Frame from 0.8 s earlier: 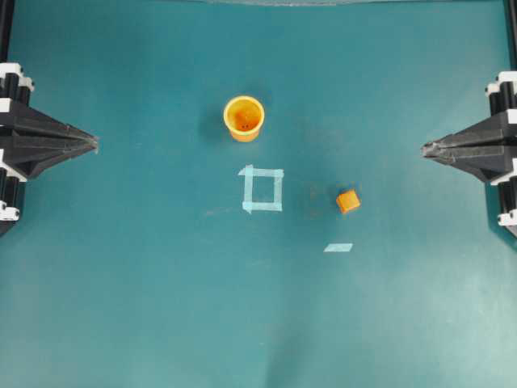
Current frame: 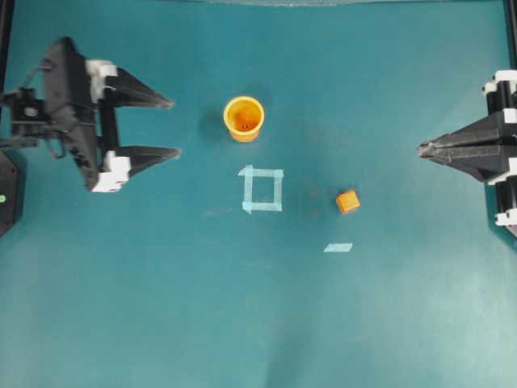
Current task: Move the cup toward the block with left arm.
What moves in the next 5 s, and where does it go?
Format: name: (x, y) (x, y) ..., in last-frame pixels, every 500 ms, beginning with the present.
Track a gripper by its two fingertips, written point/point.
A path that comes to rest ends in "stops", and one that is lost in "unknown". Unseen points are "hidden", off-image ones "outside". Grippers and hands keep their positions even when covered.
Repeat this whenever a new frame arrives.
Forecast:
orange cup: (244, 119) (244, 119) (244, 119) (244, 117) (266, 133) (304, 151) (342, 171) (356, 181) stops
left gripper: (173, 104)/(180, 153) (196, 105)/(207, 147) (224, 107)/(236, 145) (245, 111)/(258, 146) (268, 122)/(280, 160) (305, 137)/(314, 176) (342, 158)/(347, 197) (355, 169)/(360, 208) stops
right gripper: (418, 147)/(418, 154) (415, 149)/(416, 155) (413, 150)/(414, 156) (414, 150)/(414, 157) (412, 153)/(413, 159) (411, 154)/(411, 161) stops

